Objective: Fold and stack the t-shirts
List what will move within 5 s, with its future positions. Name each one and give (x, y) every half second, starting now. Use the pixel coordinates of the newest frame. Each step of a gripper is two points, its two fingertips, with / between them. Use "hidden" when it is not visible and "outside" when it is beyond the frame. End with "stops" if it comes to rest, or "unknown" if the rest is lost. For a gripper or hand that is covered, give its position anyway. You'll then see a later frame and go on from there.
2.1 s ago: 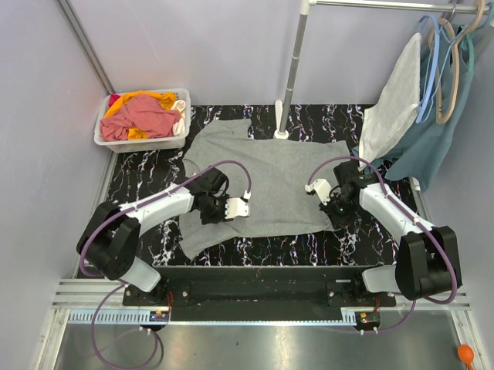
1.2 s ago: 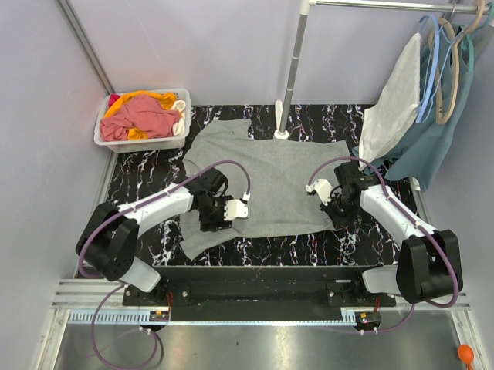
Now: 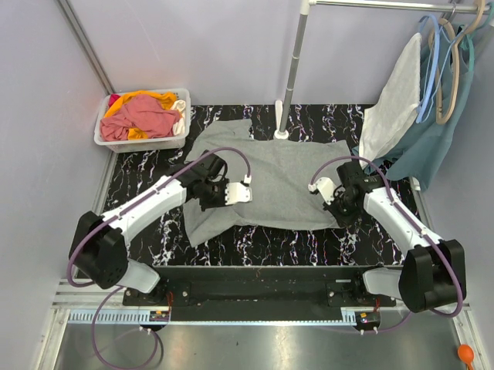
grey t-shirt: (261, 183) (264, 177) (265, 175) (266, 173) stops
robot's left gripper: (217, 204)/(217, 204) (217, 183)/(217, 183) (217, 171)/(217, 171) (218, 168)/(218, 168) (223, 162)/(223, 162) (232, 154)/(230, 166) (201, 156)/(203, 176) (203, 173)/(205, 188) (204, 184)/(205, 188) stops
robot's right gripper: (340, 225)/(340, 225) (343, 211)/(343, 211) (340, 198)/(340, 198) (337, 191)/(337, 191) (338, 190)/(338, 190) (337, 191)/(337, 191) (337, 197)/(337, 197) stops

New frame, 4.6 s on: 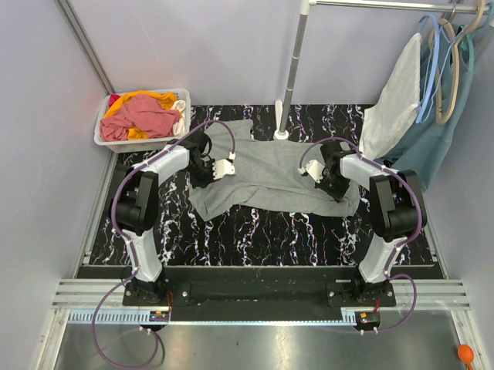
robot's left gripper: (205, 187)/(205, 187) (204, 183)/(204, 183) (207, 161)/(207, 161) (210, 160)/(210, 160) (207, 168)/(207, 168) (207, 167)/(207, 167) (208, 162)/(209, 167) (203, 145)/(208, 169) (203, 161)/(209, 185) (208, 175)/(213, 199) (204, 178)/(207, 202)
robot's right gripper: (338, 200)/(338, 200) (338, 200)/(338, 200) (338, 200)/(338, 200) (340, 200)/(340, 200) (345, 195)/(345, 195) (348, 185)/(348, 185) (346, 184)/(348, 180) (342, 196)/(355, 176) (341, 204)/(355, 184) stops

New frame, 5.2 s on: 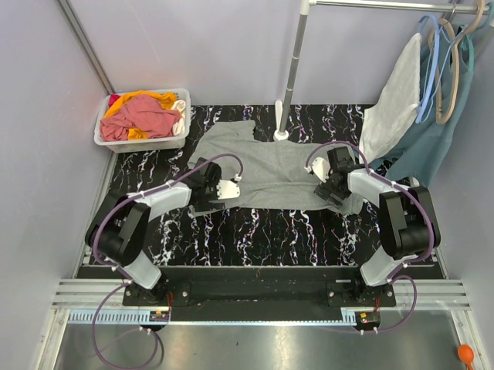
grey t-shirt: (270, 171) (270, 172) (270, 173) (269, 178) (266, 183) (266, 185) (265, 185) (263, 189) (259, 194) (257, 199) (255, 205)
robot's left gripper: (200, 179)/(203, 203) (197, 180)/(200, 204) (194, 177)/(195, 201) (191, 179)/(192, 203) (188, 184)/(190, 209) (196, 173)/(201, 197) (200, 179)/(204, 202) (196, 183)/(200, 207) (188, 192)/(193, 216) (187, 198)/(191, 223) (185, 206)/(190, 231)
robot's right gripper: (338, 204)/(352, 184) (337, 207)/(349, 186) (338, 210)/(349, 188) (339, 221)/(348, 199) (342, 223)/(352, 200) (335, 212)/(346, 190) (331, 221)/(342, 200) (329, 226)/(339, 205) (325, 230)/(334, 208) (322, 236)/(330, 214) (321, 240)/(330, 217)

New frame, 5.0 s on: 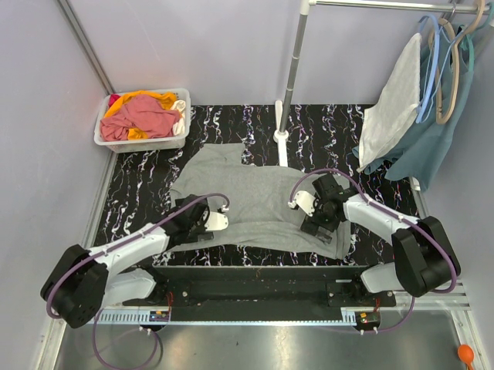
grey t-shirt: (255, 204) (254, 212) (254, 214) (254, 214) (254, 214) (255, 214) (256, 213) stops
robot's left gripper: (186, 206)/(191, 231) (182, 213)/(187, 239) (190, 204)/(196, 230) (198, 166)/(208, 189) (203, 163)/(210, 185) (204, 162)/(210, 184) (206, 146)/(213, 167) (219, 132)/(229, 149) (235, 140)/(244, 158) (233, 145)/(239, 163) (234, 153)/(235, 157)
robot's right gripper: (321, 240)/(330, 217) (324, 244)/(332, 221) (319, 219)/(331, 197) (327, 183)/(346, 169) (331, 185)/(346, 175) (333, 184)/(343, 177) (337, 181)/(337, 180) stops

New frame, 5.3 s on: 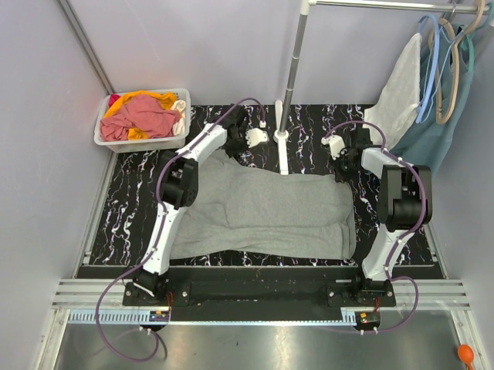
grey t-shirt: (257, 209) (256, 208) (255, 209) (255, 214) (255, 220) stops
robot's left gripper: (235, 154)/(235, 154) (229, 150)/(229, 150) (227, 146)/(227, 146) (219, 157)/(219, 157) (214, 172)/(214, 172) (212, 191)/(212, 191) (209, 198)/(209, 198) (209, 203)/(209, 203) (208, 207)/(211, 218) (202, 181)/(212, 202) (187, 179)/(199, 197)
robot's right gripper: (338, 180)/(338, 180) (340, 185)/(340, 185) (343, 185)/(343, 185) (341, 185)/(341, 185) (340, 204)/(340, 204) (339, 214)/(339, 214) (338, 218)/(338, 218) (337, 228)/(342, 221) stops

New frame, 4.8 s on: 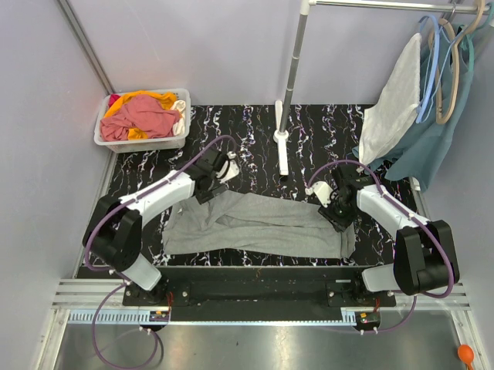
robot's left gripper: (188, 174)/(199, 194) (186, 180)/(197, 196) (188, 192)/(194, 200) (191, 198)/(191, 198) (183, 197)/(183, 197) (180, 209)/(180, 209) (178, 213)/(178, 213) (178, 214)/(178, 214) (167, 221)/(170, 227) (168, 210)/(174, 220) (170, 194)/(184, 215)
robot's right gripper: (336, 230)/(341, 224) (337, 229)/(341, 223) (337, 231)/(341, 226) (337, 232)/(341, 227) (337, 233)/(341, 227) (337, 232)/(341, 227) (337, 233)/(341, 228) (338, 234)/(342, 229) (339, 236)/(345, 227) (342, 234)/(350, 221) (340, 221)/(348, 209)

